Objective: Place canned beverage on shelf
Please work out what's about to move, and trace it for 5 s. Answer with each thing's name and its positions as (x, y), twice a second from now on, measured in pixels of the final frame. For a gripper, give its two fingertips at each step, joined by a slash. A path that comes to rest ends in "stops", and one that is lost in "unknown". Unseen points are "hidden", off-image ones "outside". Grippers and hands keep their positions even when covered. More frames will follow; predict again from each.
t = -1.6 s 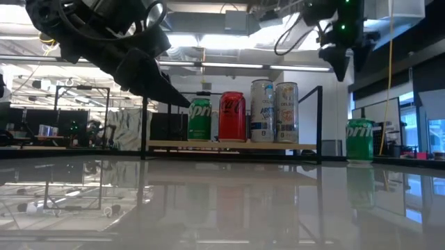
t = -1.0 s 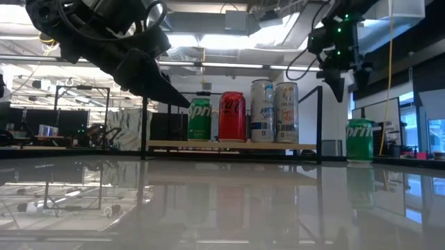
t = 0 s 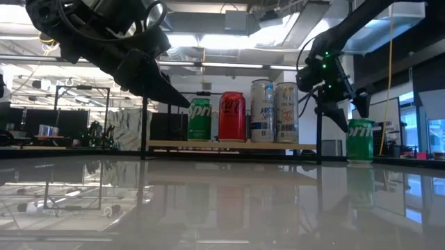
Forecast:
green Sprite can: (359, 141) (356, 141) (352, 140) (350, 134) (359, 110) (377, 93) (352, 81) (298, 99) (274, 119) (271, 126) (270, 128)
robot's left gripper: (190, 106)/(187, 104) (191, 105)/(188, 103) (192, 104)/(189, 101) (192, 104)/(189, 101) (193, 102)/(190, 99) (193, 102)/(191, 98) (195, 99)/(193, 89) (191, 100)/(190, 88) (182, 128)/(184, 120) (186, 121)/(189, 113) (204, 107)/(203, 90)
robot's right gripper: (347, 131)/(366, 122) (349, 138)/(367, 129) (345, 138)/(359, 131) (346, 129)/(358, 124) (357, 104)/(368, 100) (370, 76)/(382, 79) (366, 63)/(363, 75) (304, 86)/(289, 92) (285, 117)/(271, 115) (287, 96)/(271, 98) (335, 93)/(319, 96)

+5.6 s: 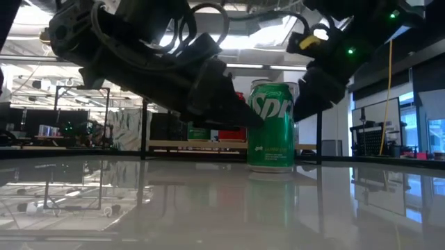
green Sprite can: (270, 128) (263, 128) (261, 128) (261, 128) (261, 128) (261, 128) (260, 128) (240, 113) (209, 89) (199, 101) (198, 106)
robot's left gripper: (241, 130)/(261, 126) (228, 133)/(250, 137) (229, 98)/(241, 84) (254, 68)/(264, 45) (265, 94)/(277, 75) (264, 109)/(276, 96) (265, 106)/(273, 98) (254, 82)/(262, 71) (210, 57)/(217, 51) (202, 85)/(210, 81) (201, 99)/(208, 94)
robot's right gripper: (287, 124)/(294, 113) (284, 123)/(288, 115) (321, 109)/(316, 105) (362, 150)/(349, 141) (375, 161)/(367, 151) stops

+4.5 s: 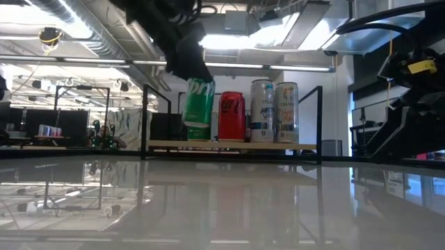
green Sprite can: (199, 101) (198, 106) (198, 111) (197, 115) stops
robot's left gripper: (202, 85)/(210, 81) (201, 99)/(208, 94) (201, 101)/(207, 96) (200, 101)/(208, 95) (204, 58)/(212, 47) (188, 46)/(187, 33) (166, 69)/(166, 69) (139, 55)/(139, 55) (121, 70)/(121, 70) (122, 68)/(121, 67) (123, 77)/(123, 77)
robot's right gripper: (373, 160)/(366, 150) (373, 160)/(366, 150) (372, 160)/(366, 149) (372, 160)/(366, 149) (375, 162)/(368, 152) (335, 130)/(327, 123) (328, 62)/(326, 63) (357, 42)/(353, 45) (368, 53)/(364, 56) (375, 49)/(369, 53) (379, 48)/(373, 52)

